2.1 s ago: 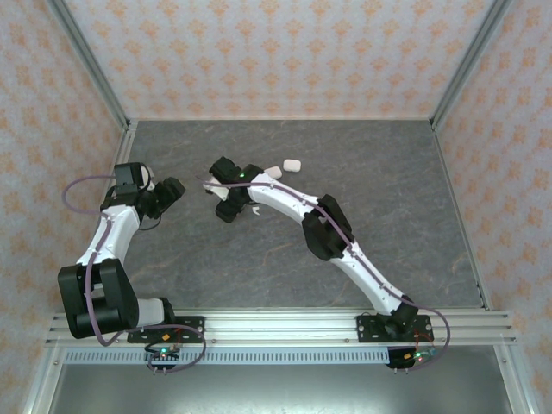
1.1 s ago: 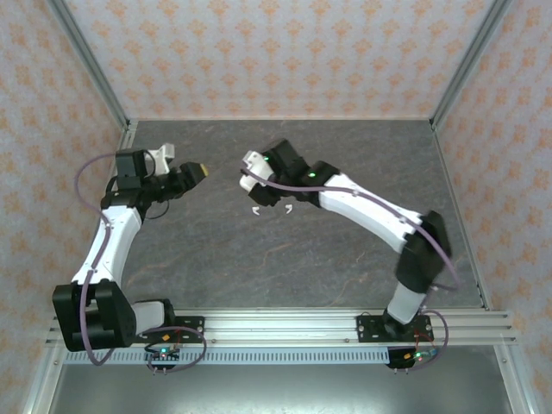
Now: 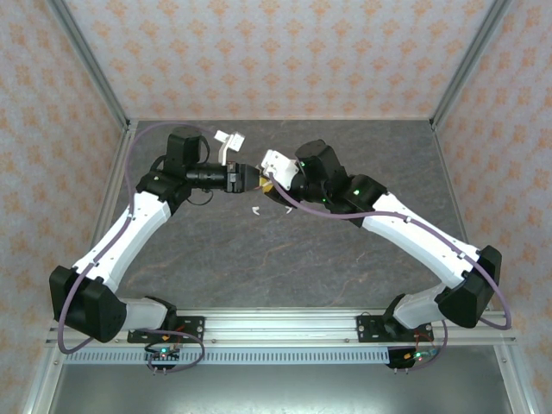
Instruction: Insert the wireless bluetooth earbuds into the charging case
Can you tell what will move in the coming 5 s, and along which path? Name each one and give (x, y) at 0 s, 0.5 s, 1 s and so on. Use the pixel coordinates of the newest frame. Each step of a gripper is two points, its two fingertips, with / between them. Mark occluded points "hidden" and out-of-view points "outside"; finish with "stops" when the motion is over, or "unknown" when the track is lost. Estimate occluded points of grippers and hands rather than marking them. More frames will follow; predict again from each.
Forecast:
white charging case: (267, 179) (268, 175) (269, 169) (269, 167) (269, 166) (270, 166) (270, 167) (262, 175) (248, 187) (247, 190) (247, 191)
robot's left gripper: (262, 177)/(268, 178) (264, 176)/(266, 177) (265, 171)/(268, 173) (267, 165)/(269, 167) (266, 164)/(269, 167) (266, 165)/(269, 168) (267, 168)/(270, 172) (259, 178)/(261, 182) (244, 192)/(247, 196) stops
robot's right gripper: (267, 186)/(274, 173) (271, 189)/(286, 164) (288, 171)/(309, 160) (280, 166)/(299, 159) (278, 161)/(297, 154) (281, 155)/(301, 149) (280, 155)/(300, 151) (290, 154)/(308, 150) (266, 189)/(277, 187) (244, 203)/(253, 200) (244, 209)/(251, 205)

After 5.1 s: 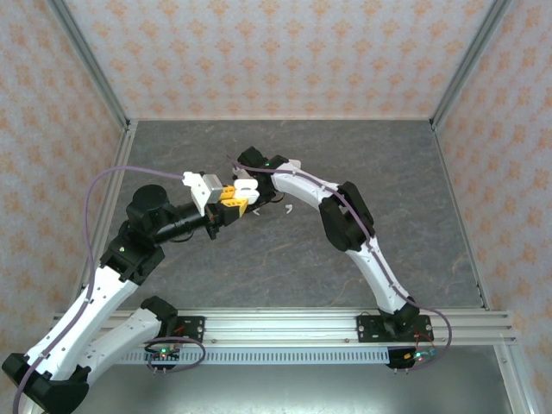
white charging case: (247, 191) (247, 191) (250, 192) (254, 190) (260, 186) (266, 182) (273, 181) (273, 180) (273, 180) (269, 182) (260, 187)
white earbud: (255, 210) (259, 216) hidden hidden hidden (292, 166) (276, 170) (270, 176) (270, 178) (265, 183) (255, 189)
robot's left gripper: (243, 194)/(246, 199) (244, 195)/(247, 199) (246, 195)/(249, 199) (247, 195)/(250, 199) (251, 192)/(254, 195) (264, 185)/(267, 188) (273, 182)/(275, 185) (273, 182)/(275, 185) (272, 182)/(274, 185) (266, 185)/(268, 189) (257, 190)/(260, 194)
robot's right gripper: (245, 209)/(252, 205) (254, 216)/(260, 211) (260, 220)/(266, 215) (268, 220)/(271, 217) (280, 200)/(284, 198) (297, 161)/(301, 159) (272, 169)/(276, 166) (272, 174)/(276, 170) (268, 172)/(276, 165) (293, 142)/(307, 139) (294, 190)/(308, 190)

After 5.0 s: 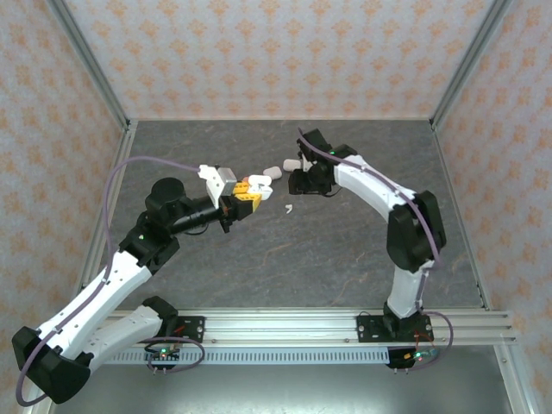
white charging case: (260, 187) (260, 191) (260, 191) (260, 192) (260, 193) (260, 193) (270, 191) (279, 189) (285, 188) stops
white earbud: (255, 189) (255, 193) (254, 193) (255, 193) (255, 194) (255, 194) (265, 191) (274, 189) (279, 187) stops
white earbud: (289, 209) (289, 209) (289, 209) (289, 207) (288, 204) (288, 201) (289, 195) (289, 188) stops
robot's left gripper: (257, 190)/(260, 194) (257, 194)/(259, 198) (257, 194)/(259, 198) (257, 195)/(259, 199) (256, 196)/(259, 200) (257, 195)/(260, 199) (270, 189)/(273, 193) (282, 192)/(284, 195) (282, 190)/(285, 194) stops
robot's right gripper: (294, 190)/(309, 189) (284, 200)/(296, 200) (283, 207)/(293, 207) (281, 206)/(288, 205) (281, 207)/(287, 206) (286, 198)/(291, 197) (303, 172)/(309, 169) (295, 176)/(300, 171) (293, 181)/(297, 177) stops

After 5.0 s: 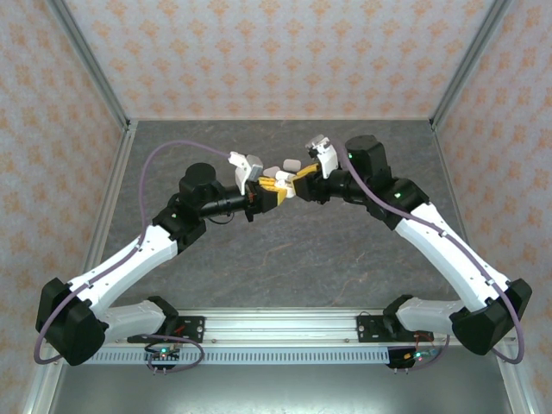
white charging case: (285, 185) (285, 182) (284, 180) (283, 177) (281, 170) (280, 153) (285, 151) (288, 152) stops
white earbud: (280, 184) (280, 181) (279, 179) (278, 177) (276, 171) (274, 157) (279, 155) (282, 156) stops
white earbud: (291, 186) (290, 184) (289, 181) (288, 178) (287, 170) (286, 155) (291, 153) (294, 154) (295, 154) hidden hidden
robot's left gripper: (283, 186)/(285, 190) (282, 182)/(284, 186) (282, 181)/(285, 185) (282, 182)/(284, 185) (278, 174)/(281, 178) (277, 155)/(280, 160) (284, 155)/(287, 160) stops
robot's right gripper: (291, 182)/(298, 176) (289, 177)/(296, 172) (286, 177)/(295, 170) (284, 172)/(297, 162) (300, 154)/(316, 147) (299, 141)/(311, 136) (294, 140)/(304, 134) (297, 144)/(307, 137) (296, 152)/(304, 145) (292, 154)/(300, 147) (295, 150)/(309, 142)

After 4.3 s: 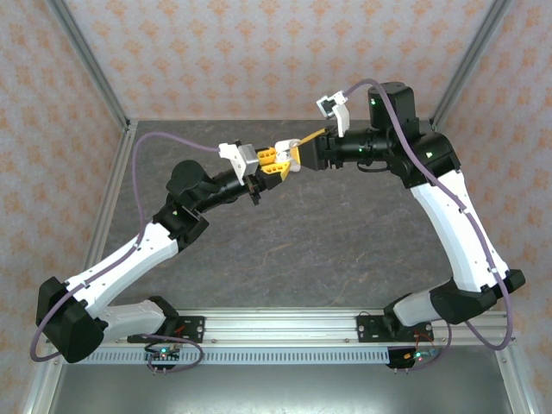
robot's right gripper: (292, 153)/(300, 146) (293, 153)/(304, 145) (303, 142)/(320, 137) (302, 142)/(317, 141) (303, 147)/(315, 147) (304, 151)/(315, 150) (305, 151)/(319, 149) (300, 148)/(315, 147) (301, 151)/(316, 150) (303, 153)/(318, 151) (305, 153)/(320, 151)

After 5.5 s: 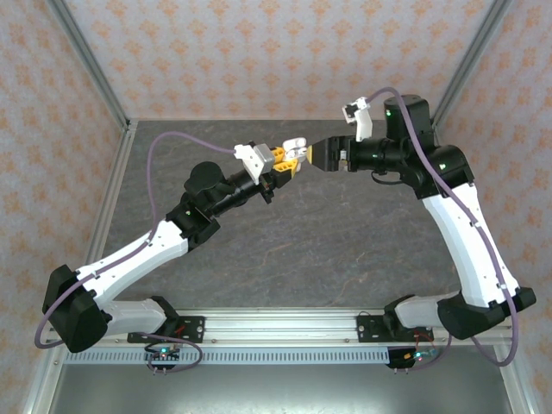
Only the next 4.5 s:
white charging case: (295, 151) (298, 158) (299, 162) (293, 174) (280, 191) (279, 208) stops
robot's left gripper: (292, 154)/(296, 159) (297, 158)/(300, 163) (300, 163)/(303, 168) (298, 163)/(301, 168) (275, 187)/(279, 188) (277, 208)/(281, 207) (266, 205)/(278, 203) (214, 174)/(240, 171) (163, 188)/(194, 181) (162, 195)/(192, 190)
robot's right gripper: (308, 154)/(327, 151) (295, 151)/(307, 148) (301, 161)/(312, 153) (309, 158)/(327, 149) (331, 148)/(362, 150) (335, 152)/(366, 155) (339, 159)/(373, 161) (357, 167)/(393, 170) (383, 203)/(413, 213) (369, 192)/(399, 198)

